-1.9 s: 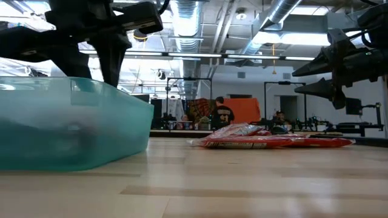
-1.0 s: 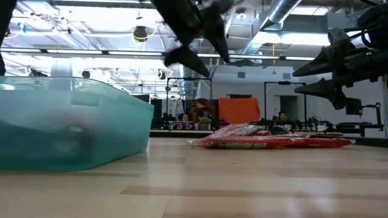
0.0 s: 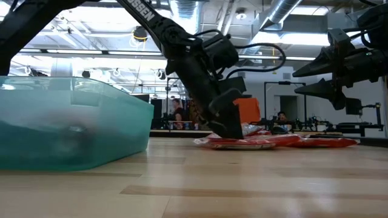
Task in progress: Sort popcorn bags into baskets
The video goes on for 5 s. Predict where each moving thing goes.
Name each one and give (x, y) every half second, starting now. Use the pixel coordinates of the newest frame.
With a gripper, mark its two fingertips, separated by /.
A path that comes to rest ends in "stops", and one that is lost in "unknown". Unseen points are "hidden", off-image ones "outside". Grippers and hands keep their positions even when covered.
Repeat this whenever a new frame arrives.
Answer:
red popcorn bag: (246, 142) (239, 132) (200, 94) (111, 56) (45, 76) hidden hidden hidden hidden hidden hidden
robot's left gripper: (222, 160)/(226, 161) (225, 145)/(225, 145) (205, 93)/(205, 93) (111, 52)/(111, 52) (2, 44)/(2, 44) outside outside (27, 77)/(50, 68) (36, 100)/(37, 100) outside (59, 104)/(59, 104)

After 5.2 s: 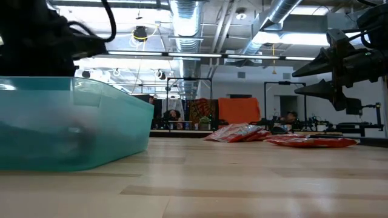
red popcorn bag: (234, 133) (234, 133) (234, 133) (234, 133) (234, 133) (234, 133) hidden hidden (238, 122) (206, 84) (167, 38)
robot's left gripper: (61, 118)/(61, 118) (37, 132)/(37, 132) (49, 109)/(49, 109) (177, 73)/(190, 64) (196, 95)/(209, 86) (222, 122)/(234, 118) (218, 134)/(227, 130) (225, 128)/(225, 128) (230, 109)/(230, 109) (212, 64)/(212, 64) (173, 6)/(173, 6)
robot's right gripper: (293, 78)/(295, 93) (293, 78)/(295, 93) (293, 78)/(295, 93) (292, 78)/(295, 92) (291, 80)/(296, 93) (291, 81)/(296, 94) (291, 81)/(296, 94) (291, 82)/(297, 95) (291, 82)/(297, 95) (291, 85)/(297, 96) (291, 86)/(297, 97)

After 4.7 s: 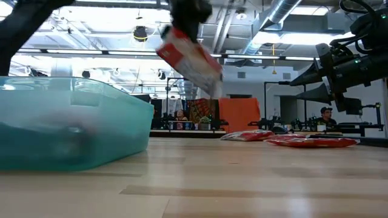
red popcorn bag: (191, 62) (152, 21) (150, 131) (153, 136) (154, 137) (154, 137) (164, 137) (175, 137) (180, 129) (169, 119) (166, 132)
robot's left gripper: (197, 42)/(197, 42) outside (98, 26)/(98, 26) (116, 42)/(132, 39) (137, 106)/(157, 102) (136, 136)/(157, 128) (149, 154)/(165, 146) (163, 148)/(163, 148) (179, 109)/(179, 109) (166, 56)/(166, 56) (136, 62)/(138, 60)
robot's right gripper: (291, 85)/(297, 97) (291, 85)/(297, 97) (290, 85)/(296, 98) (290, 90)/(295, 104) (291, 99)/(297, 112) (291, 99)/(296, 111) (290, 99)/(296, 111) (290, 99)/(297, 111) (290, 100)/(297, 111) (291, 101)/(298, 112) (288, 95)/(294, 107)

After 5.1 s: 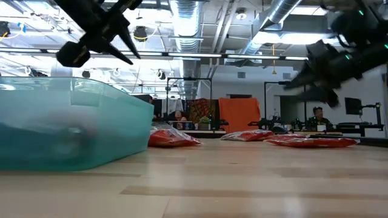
red popcorn bag: (166, 136) (166, 136) (166, 136) (177, 137) (181, 123) (184, 105) (186, 87) (135, 47) (69, 49) (66, 58) (75, 81)
robot's left gripper: (137, 62)/(141, 57) (128, 91)/(148, 76) (118, 132)/(138, 120) (138, 151)/(157, 136) (145, 147)/(146, 146) (163, 117)/(163, 117) (179, 63)/(179, 63) outside (104, 12)/(104, 12) (98, 12)/(98, 12) (98, 39)/(98, 39)
robot's right gripper: (281, 85)/(286, 96) (244, 96)/(253, 105) (208, 127)/(220, 137) (197, 136)/(208, 144) (195, 135)/(205, 142) (207, 82)/(215, 93) (224, 77)/(232, 86) (231, 83)/(238, 91) stops

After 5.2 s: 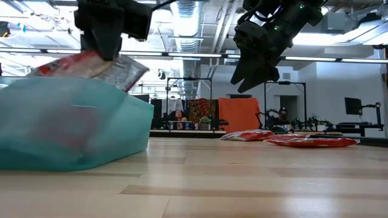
red popcorn bag: (247, 136) (247, 136) (247, 136) (247, 136) (247, 136) (247, 136) (247, 136) (239, 137) (221, 139) (202, 141) (202, 141)
red popcorn bag: (287, 139) (287, 139) (287, 139) (287, 139) (287, 139) (287, 139) (287, 139) (285, 138) (275, 138) (261, 140) (261, 140)
robot's left gripper: (112, 59)/(113, 57) (125, 83)/(130, 66) (182, 76)/(191, 60) (224, 95)/(233, 80) (233, 116)/(243, 106) (230, 127)/(241, 118) (239, 103)/(246, 92) (207, 64)/(214, 55) (177, 38)/(182, 28) (167, 58)/(174, 41) (173, 123)/(187, 105)
robot's right gripper: (233, 82)/(240, 90) (233, 82)/(240, 90) (260, 105)/(270, 106) (290, 122)/(302, 120) (276, 118)/(288, 120) (276, 119)/(289, 120) (260, 104)/(271, 107) (255, 132)/(267, 134) (237, 141)/(251, 145) (227, 104)/(242, 113) (242, 108)/(259, 116)

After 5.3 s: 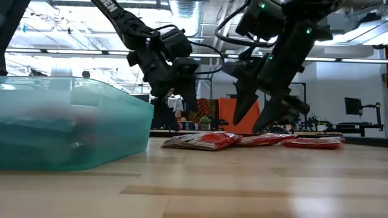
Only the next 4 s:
red popcorn bag: (202, 141) (202, 141) (203, 141) (206, 139) (194, 107) (133, 60) (45, 58) (27, 70) (9, 82)
robot's left gripper: (183, 129)/(198, 110) (179, 143)/(196, 122) (182, 156)/(200, 135) (191, 147)/(192, 146) (206, 93)/(206, 93) (127, 42)/(127, 42) (55, 37)/(55, 37) (18, 47)/(18, 46) outside
robot's right gripper: (235, 124)/(253, 132) (234, 127)/(253, 136) (226, 138)/(244, 146) (230, 123)/(247, 131) (256, 83)/(271, 90) (260, 77)/(273, 84) (259, 78)/(273, 84) stops

